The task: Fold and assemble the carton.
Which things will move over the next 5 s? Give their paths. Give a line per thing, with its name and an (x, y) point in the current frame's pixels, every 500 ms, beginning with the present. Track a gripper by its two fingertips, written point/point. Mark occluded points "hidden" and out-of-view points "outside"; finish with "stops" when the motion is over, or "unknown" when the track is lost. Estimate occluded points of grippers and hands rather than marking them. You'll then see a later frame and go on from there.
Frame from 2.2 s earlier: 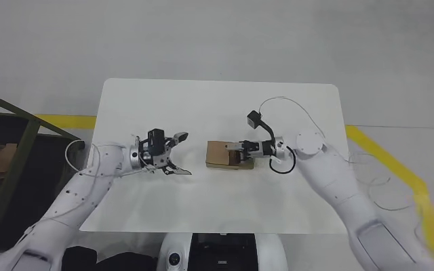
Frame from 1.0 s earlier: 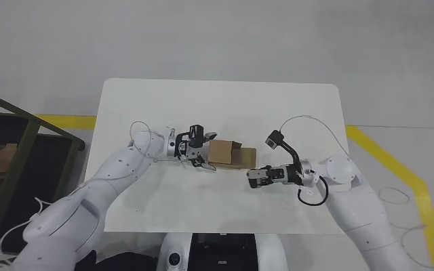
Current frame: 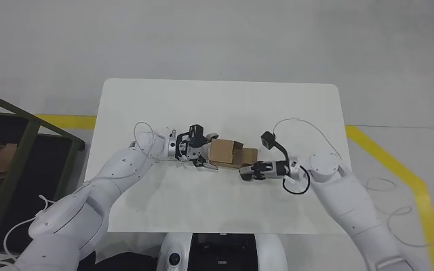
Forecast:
robot's left gripper: (218, 135)/(217, 170) (219, 136)/(218, 170) (220, 138)/(219, 171) (221, 140)/(220, 172) (222, 142)/(220, 174) (222, 142)/(220, 174) (223, 143)/(221, 173) stops
robot's right gripper: (238, 171)/(239, 172) (239, 166)/(239, 166) (239, 159)/(239, 159) (238, 156)/(238, 156) (233, 157)/(233, 157) (250, 147)/(250, 147) (246, 142)/(246, 142) (237, 154)/(237, 154) (232, 155)/(232, 155) (255, 143)/(255, 143) (249, 159)/(249, 159)

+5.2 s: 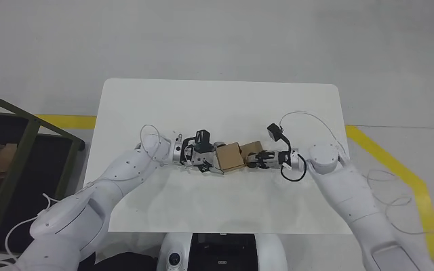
brown cardboard carton: (237, 157) (236, 156) (236, 156) (237, 158) (235, 160) (229, 161) stops
robot's left gripper: (225, 145)/(223, 175) (225, 144)/(222, 175) (225, 144)/(223, 174) (225, 144)/(223, 175) (222, 142)/(220, 176) (215, 141)/(215, 178) (203, 140)/(206, 175) (208, 140)/(209, 177) (213, 140)/(214, 177) stops
robot's right gripper: (245, 159)/(245, 159) (244, 159)/(244, 159) (244, 151)/(244, 151) (234, 158)/(234, 158) (231, 159)/(231, 159) (231, 159)/(231, 159) (230, 158)/(230, 158) (232, 157)/(232, 157) (246, 151)/(246, 151) (256, 156)/(256, 156) (253, 155)/(257, 156)

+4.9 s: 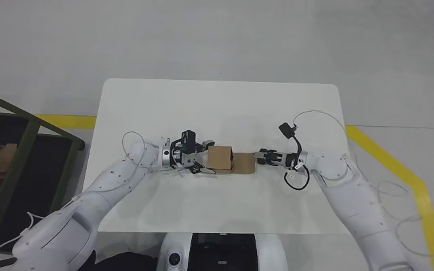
robot's right gripper: (253, 154)/(256, 155) (250, 160)/(253, 161) (249, 159)/(249, 159) (248, 157)/(248, 157) (241, 156)/(241, 156) (237, 155)/(241, 157) (237, 154)/(246, 165) (232, 157)/(234, 163) (234, 154)/(235, 161) stops

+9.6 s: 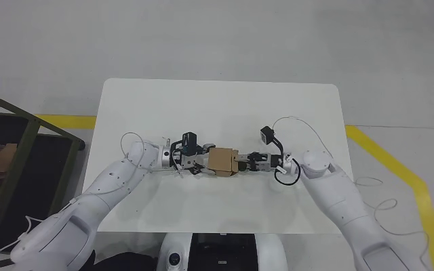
robot's left gripper: (216, 147)/(216, 174) (216, 147)/(216, 174) (216, 147)/(216, 174) (215, 147)/(216, 174) (215, 147)/(216, 174) (215, 147)/(216, 174) (215, 147)/(215, 174) (215, 147)/(215, 174) (215, 146)/(215, 176) (209, 142)/(209, 180) (184, 120)/(190, 160)
robot's right gripper: (234, 157)/(236, 163) (231, 158)/(234, 163) (230, 157)/(233, 163) (234, 159)/(236, 163) (235, 161)/(235, 161) (232, 161)/(232, 162) (235, 164)/(236, 166) (233, 167)/(233, 167) (232, 165)/(233, 165) (241, 155)/(244, 162) (259, 137)/(261, 139)

